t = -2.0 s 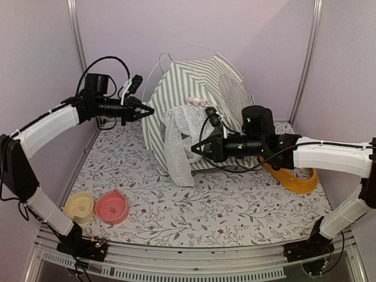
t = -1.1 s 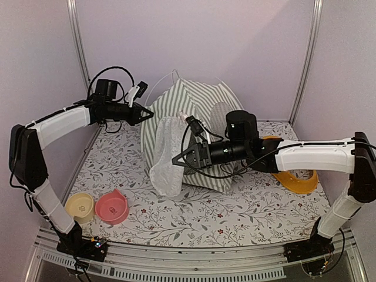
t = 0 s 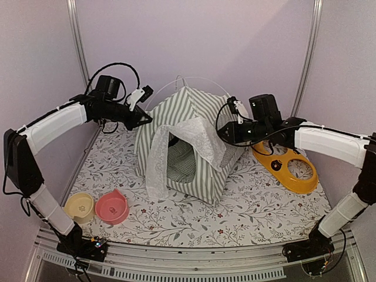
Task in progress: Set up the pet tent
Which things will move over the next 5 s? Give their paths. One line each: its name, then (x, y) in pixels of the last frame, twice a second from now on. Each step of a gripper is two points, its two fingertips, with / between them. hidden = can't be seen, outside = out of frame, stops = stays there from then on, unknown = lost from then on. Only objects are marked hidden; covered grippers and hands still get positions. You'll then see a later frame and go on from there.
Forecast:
green and white striped pet tent: (189, 144) (190, 143) (188, 141) (185, 140) (182, 140) (183, 140) (188, 141) (192, 139) (187, 142) (186, 141) (180, 137)
robot's left gripper: (151, 120)/(151, 120) (151, 119)/(151, 119) (151, 119)/(151, 119) (145, 114)/(152, 117) (137, 110)/(151, 123) (177, 146)/(185, 151) (169, 141)/(186, 144) (173, 141)/(188, 144) (167, 145)/(167, 145) (163, 142)/(171, 142) (154, 126)/(168, 126)
robot's right gripper: (217, 134)/(221, 133) (230, 125)/(248, 123) (186, 130)/(207, 122) (200, 119)/(200, 118) (192, 119)/(193, 119) (188, 121)/(189, 121) (187, 124)/(188, 124) (189, 128)/(190, 128) (194, 130)/(195, 130) (192, 127)/(193, 127) (185, 119)/(186, 118)

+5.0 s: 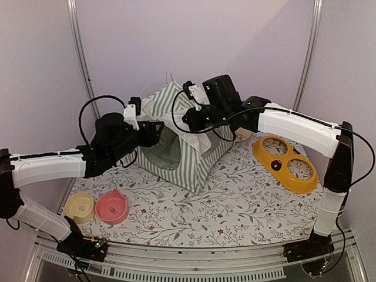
green and white striped pet tent: (179, 137) (155, 130) (148, 136) (148, 135) (148, 134) (148, 132) (146, 130) (142, 126) (138, 125) (136, 127) (135, 128)
robot's left gripper: (149, 123)/(163, 123) (115, 107)/(128, 105) (109, 118)/(122, 114) (120, 119)/(123, 118) (123, 115)/(123, 115) (121, 112)/(122, 112) (120, 112)/(121, 112) (119, 105)/(119, 105) (104, 104)/(118, 100) (127, 146)/(138, 144) (137, 167)/(147, 163)
robot's right gripper: (184, 119)/(185, 119) (172, 114)/(172, 113) (170, 115)/(183, 104) (187, 118)/(198, 111) (184, 133)/(197, 122) (186, 110)/(189, 108) (178, 116)/(179, 116) (169, 129)/(174, 124) (172, 155)/(184, 144) (174, 153)/(185, 145) (185, 147)/(197, 140)

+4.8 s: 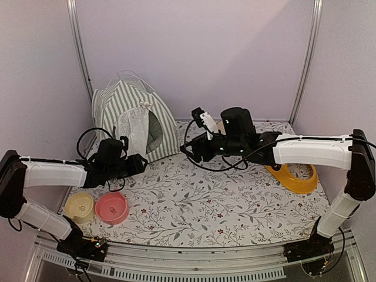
robot's left gripper: (135, 166)/(147, 162) (149, 155)/(149, 155) (173, 138)/(173, 138) (143, 160)/(153, 157) (139, 163)/(150, 161) (149, 162)/(149, 161) (181, 135)/(181, 135) (170, 160)/(179, 157) (134, 158)/(152, 153) (118, 204)/(138, 200) (127, 204)/(147, 201)
robot's right gripper: (181, 149)/(193, 142) (187, 146)/(199, 139) (190, 141)/(203, 134) (191, 142)/(204, 135) (194, 142)/(207, 135) (195, 143)/(208, 136) (198, 141)/(212, 134) (199, 141)/(213, 134) (199, 144)/(212, 136) (219, 140)/(238, 138) (260, 141)/(278, 148)

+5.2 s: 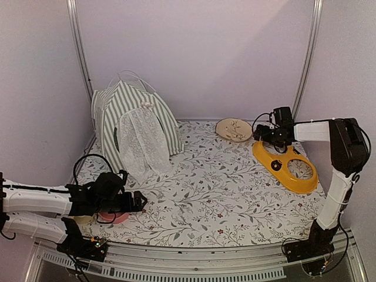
pink bowl: (113, 207) (114, 207) (115, 206) (117, 205) (139, 199) (197, 195) (240, 197) (247, 206) hidden (246, 204) (246, 204)
yellow double bowl holder: (286, 164) (276, 178) (235, 200) (222, 204) stops
robot's left gripper: (127, 203)/(147, 201) (122, 203)/(141, 199) (120, 203)/(137, 197) (130, 198)/(137, 197) (143, 199)/(144, 199) (215, 190)/(216, 191) (256, 199)/(257, 200) (263, 213)/(263, 214) (255, 214)/(256, 215) (242, 203)/(253, 223) (198, 165)/(222, 179)
robot's right gripper: (254, 135)/(271, 140) (236, 162)/(254, 163) (185, 192)/(203, 186) (196, 160)/(216, 156) (206, 151)/(226, 147) (244, 134)/(263, 136) (260, 131)/(279, 135) (260, 134)/(279, 139) (259, 137)/(278, 141) (256, 138)/(275, 142) (241, 150)/(260, 151)

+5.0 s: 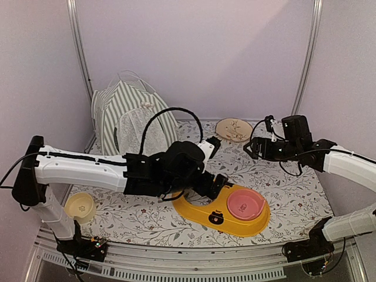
cream bowl: (79, 208) (79, 208) (79, 208) (79, 208) (86, 207) (103, 203) (120, 200) (143, 196) (175, 192) (199, 189) (199, 191)
robot's left gripper: (203, 165)/(227, 179) (147, 175)/(171, 172) (127, 180)/(148, 171) (101, 205)/(120, 190) (77, 200)/(91, 181) (87, 199)/(95, 193) (105, 198)/(106, 197) (182, 192)/(183, 192) (221, 192)/(222, 193) (215, 191)/(216, 192) (207, 188)/(222, 196)
robot's right gripper: (243, 148)/(262, 150) (229, 157)/(248, 157) (228, 157)/(247, 157) (226, 155)/(245, 156) (225, 157)/(243, 157) (225, 157)/(243, 157) (225, 157)/(243, 157) (228, 155)/(247, 155) (238, 147)/(257, 148) stops

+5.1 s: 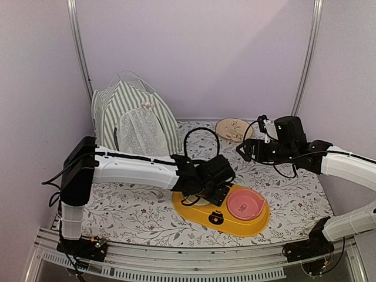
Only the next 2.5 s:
robot's left gripper: (206, 186)/(223, 195) (165, 158)/(189, 162) (88, 161)/(106, 152) (72, 156)/(91, 150) (78, 150)/(97, 147) (87, 142)/(107, 144)
robot's right gripper: (237, 149)/(256, 150) (251, 141)/(271, 144) (291, 146)/(310, 150) (287, 152)/(306, 154) (287, 143)/(306, 144) (287, 143)/(306, 144)

